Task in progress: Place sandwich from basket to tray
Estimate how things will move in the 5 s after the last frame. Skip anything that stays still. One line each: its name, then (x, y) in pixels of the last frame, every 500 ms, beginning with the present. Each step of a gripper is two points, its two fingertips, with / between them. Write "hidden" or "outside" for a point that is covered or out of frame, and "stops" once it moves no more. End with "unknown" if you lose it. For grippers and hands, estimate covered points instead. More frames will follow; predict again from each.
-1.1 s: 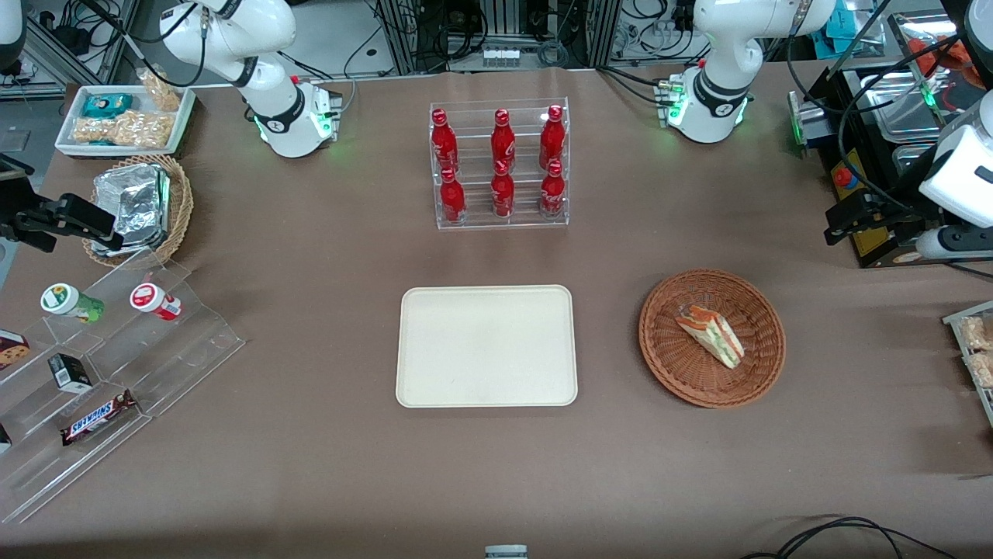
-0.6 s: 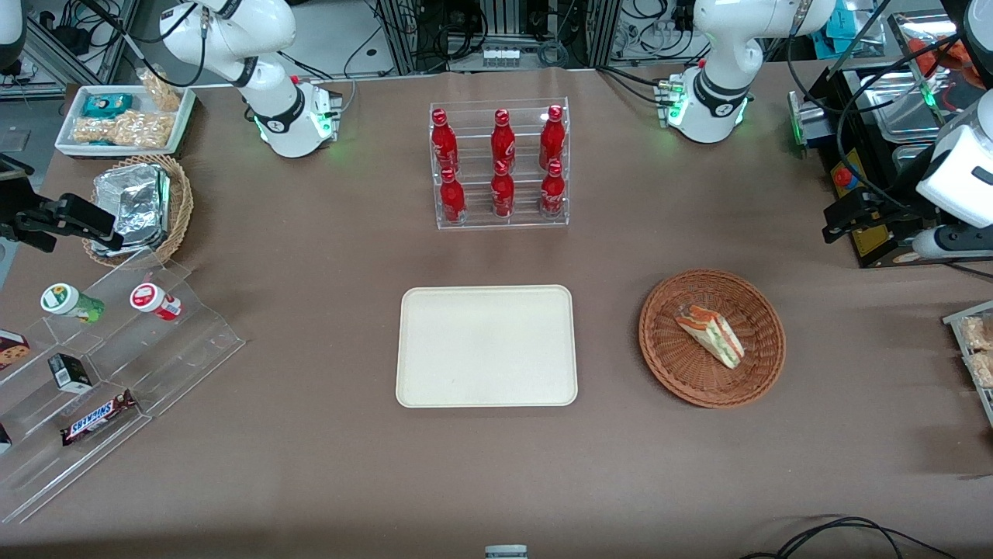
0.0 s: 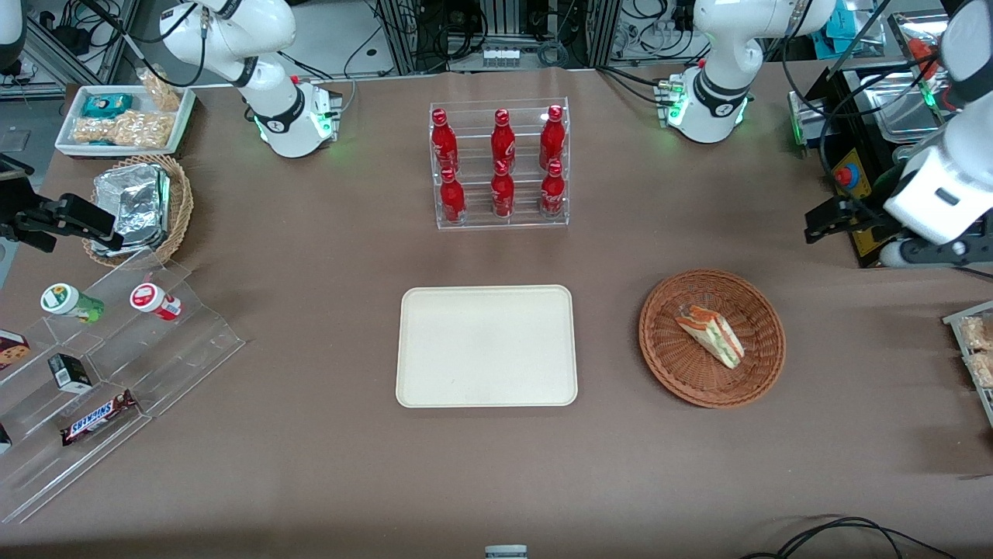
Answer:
wrapped triangular sandwich: (711, 334) (711, 334) (711, 334) (711, 334) (712, 331) (684, 335) (629, 347) (538, 365) (519, 359) (501, 353) (484, 348)
gripper: (809, 238)/(870, 236) (747, 280)/(798, 272) (720, 309)/(755, 285) (711, 333)/(729, 296) (710, 337)/(722, 309) (724, 317)/(729, 310) (635, 328)/(641, 325) (538, 349)/(544, 348) (492, 337)/(498, 337) (487, 334)/(493, 333) (470, 337)/(502, 329)

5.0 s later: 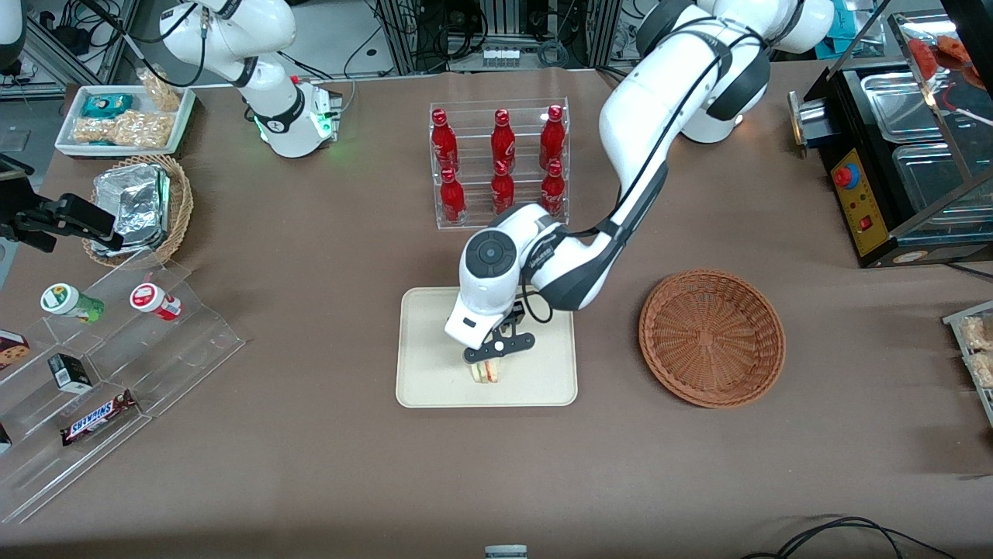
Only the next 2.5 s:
gripper: (470, 337)/(501, 329) (526, 299)/(574, 279) (614, 304)/(661, 281) (728, 265)/(785, 249) (816, 222)/(880, 220) (842, 228)/(908, 230)

